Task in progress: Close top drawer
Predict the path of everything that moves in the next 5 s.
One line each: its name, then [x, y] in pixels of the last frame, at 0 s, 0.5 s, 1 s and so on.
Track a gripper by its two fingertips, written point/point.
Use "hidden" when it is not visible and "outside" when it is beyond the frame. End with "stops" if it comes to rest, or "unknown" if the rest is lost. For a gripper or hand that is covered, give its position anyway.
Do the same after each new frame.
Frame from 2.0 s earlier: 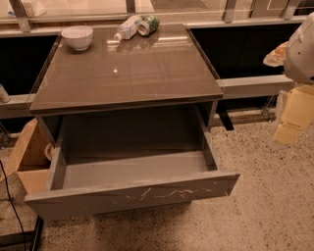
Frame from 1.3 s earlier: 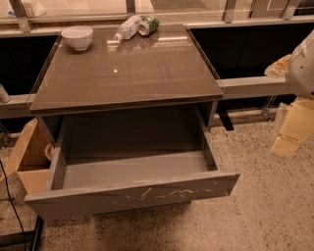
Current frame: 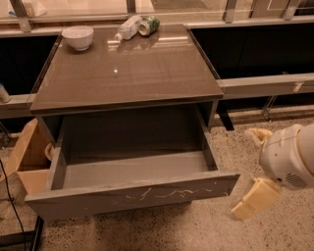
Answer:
gray drawer with scratched front: [133, 158] [133, 158] [133, 158] [133, 158] [133, 158] [133, 158] [133, 158] [133, 158] [133, 154] [132, 149] [132, 146]
robot gripper with yellow fingers: [245, 132]/[229, 216] [239, 140]/[225, 223] [233, 149]/[222, 230] [223, 172]/[215, 228] [213, 195]/[209, 227] [205, 205]/[204, 211] [193, 201]/[192, 204] [184, 194]/[184, 198] [179, 189]/[179, 193] [177, 184]/[177, 188] [175, 179]/[175, 183]

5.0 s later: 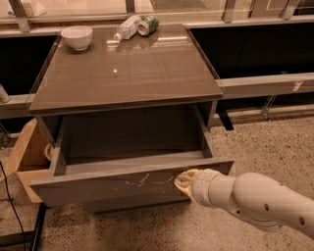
gray drawer with scratched front: [132, 146] [131, 136] [131, 128] [130, 122] [130, 116] stops
robot gripper with yellow fingers: [175, 179]/[175, 183] [169, 167]/[168, 170] [163, 158]/[162, 161] [157, 151]/[156, 154] [151, 144]/[151, 147] [149, 146]/[148, 149] [147, 148]/[146, 150] [156, 160]/[155, 163] [161, 168]/[160, 171] [164, 173]/[163, 175] [165, 168]/[162, 181]

